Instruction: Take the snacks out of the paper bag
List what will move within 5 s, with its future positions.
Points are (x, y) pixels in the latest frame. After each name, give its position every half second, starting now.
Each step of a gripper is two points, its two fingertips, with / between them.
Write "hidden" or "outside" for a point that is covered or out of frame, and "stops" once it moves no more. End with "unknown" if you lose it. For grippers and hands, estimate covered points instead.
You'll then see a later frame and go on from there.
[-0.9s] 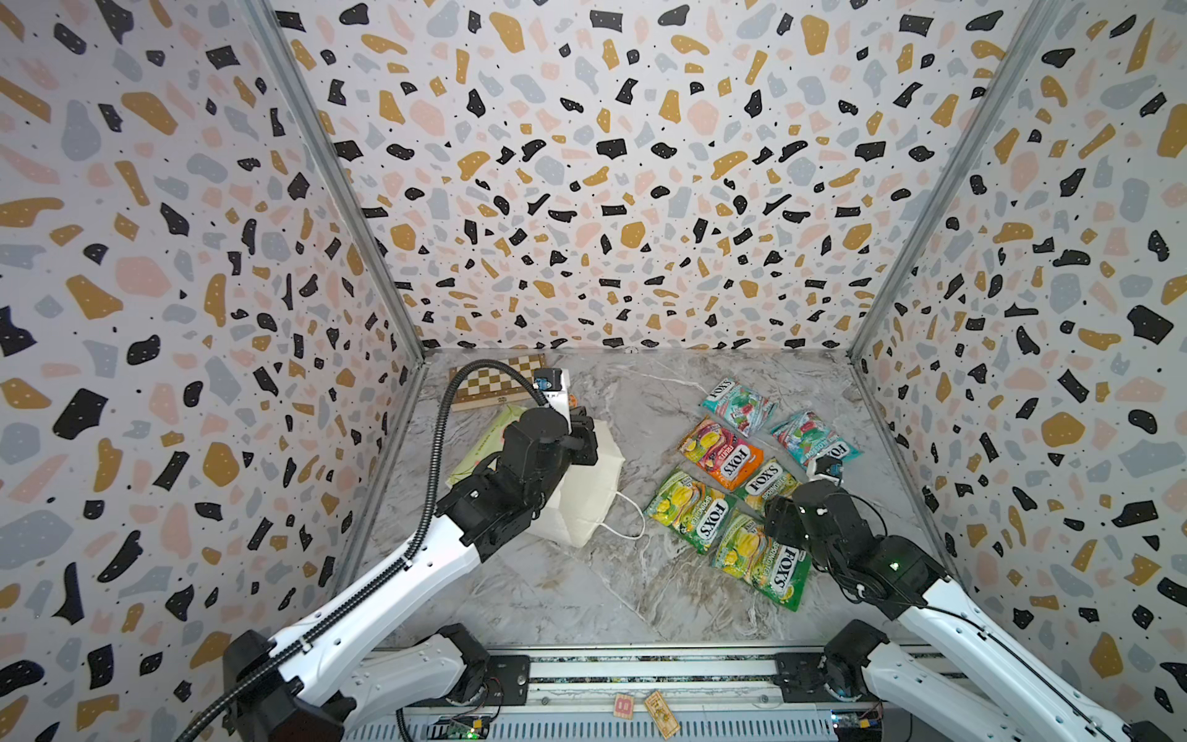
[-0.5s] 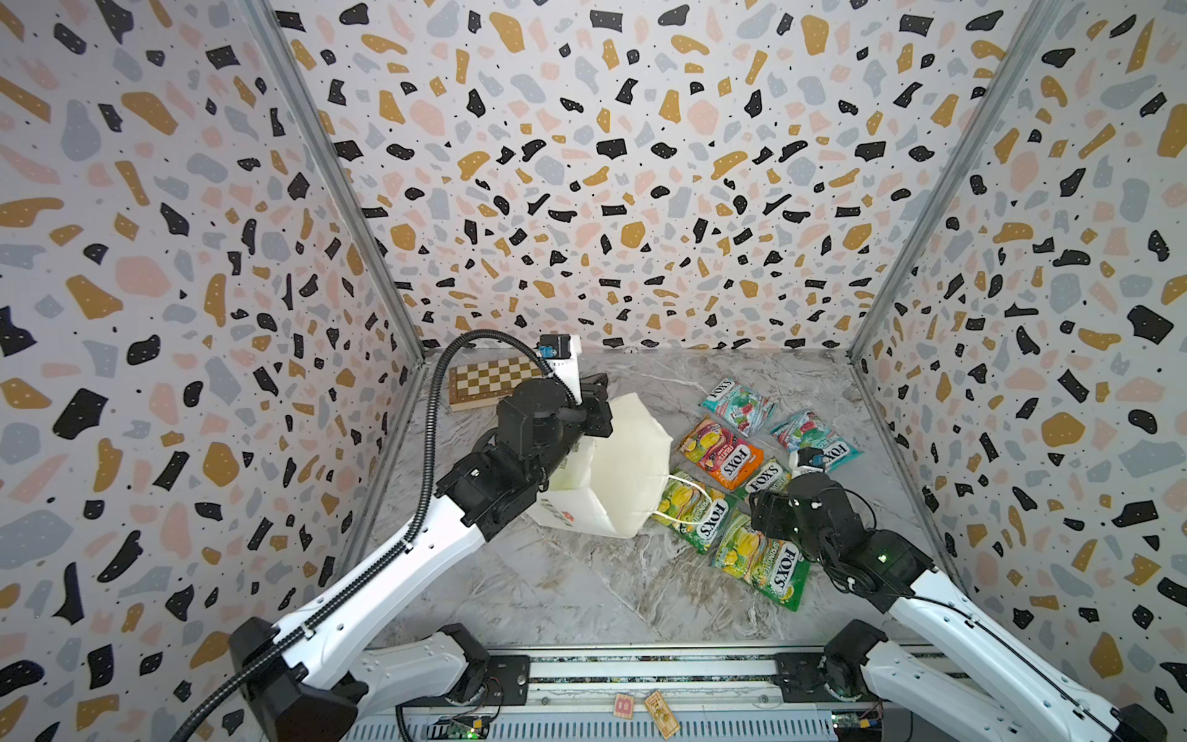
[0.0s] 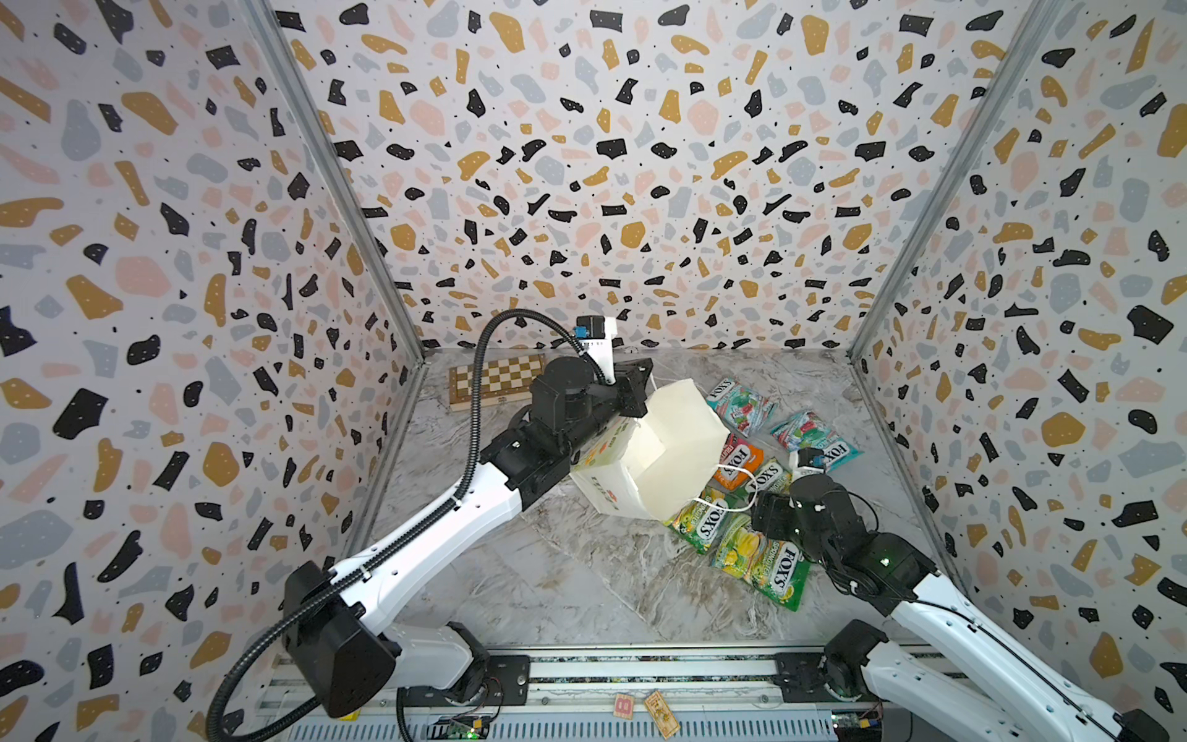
white paper bag: (642, 449) (648, 435) (642, 425) (640, 423) (627, 431) (625, 434) (625, 434) (625, 434) (641, 433) (626, 432) (616, 432)
robot's left gripper: (652, 363)/(653, 363) (656, 350)/(658, 350) (660, 343)/(661, 343) (639, 348)/(640, 347) (635, 354)/(636, 353) (636, 354)/(637, 354) (636, 354)/(637, 353) (637, 353)/(637, 352) (630, 350)/(631, 350) (595, 354)/(598, 352) (560, 363)/(596, 349)
robot's right gripper: (751, 497)/(788, 502) (762, 484)/(801, 490) (764, 448)/(804, 453) (724, 425)/(757, 424) (705, 404)/(735, 401) (737, 437)/(765, 441) (726, 460)/(742, 464) (725, 465)/(730, 466) (740, 405)/(741, 405) (705, 403)/(711, 403) (692, 384)/(719, 381)

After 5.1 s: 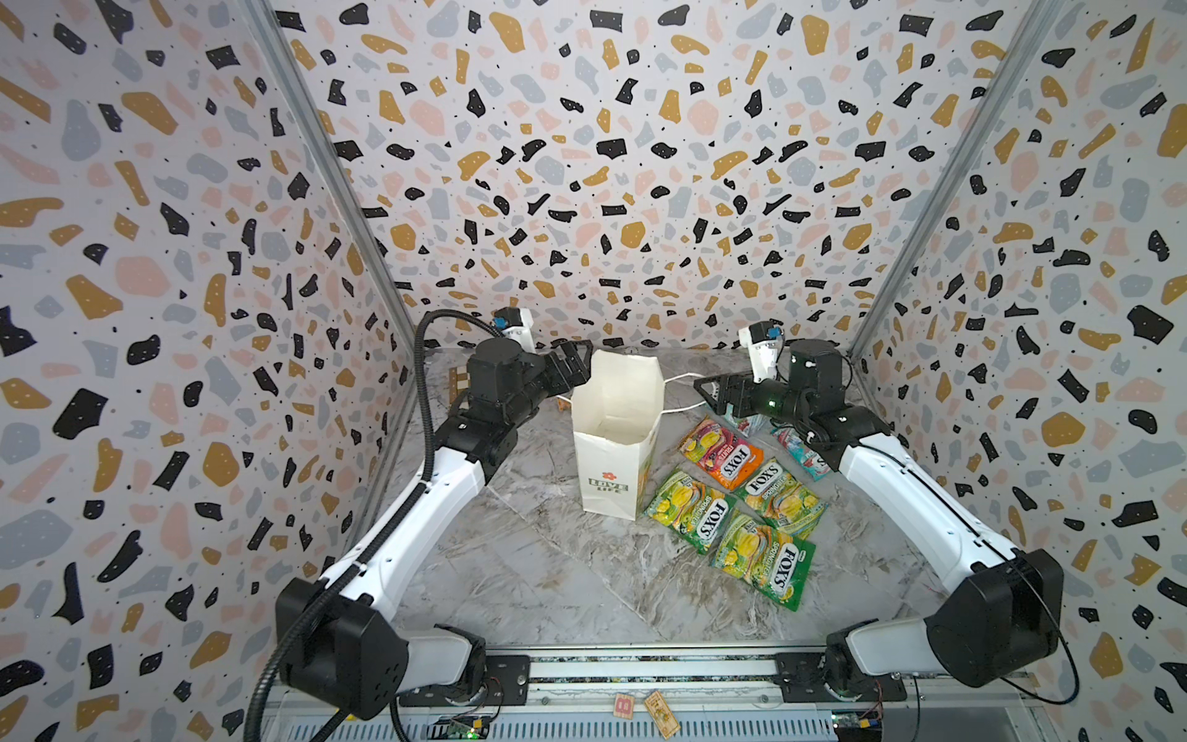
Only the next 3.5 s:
robot's left gripper: (549, 358)/(591, 345) (471, 351)/(528, 338) (431, 420)/(487, 398) (424, 467)/(477, 444) (428, 467)/(479, 449) (447, 467)/(497, 457) stops
robot's right gripper: (695, 383)/(725, 379) (738, 373)/(783, 368) (790, 412)/(841, 421) (801, 450)/(849, 462) (798, 453)/(847, 464) (796, 455)/(845, 464) (785, 455)/(833, 460) (784, 453)/(832, 458)

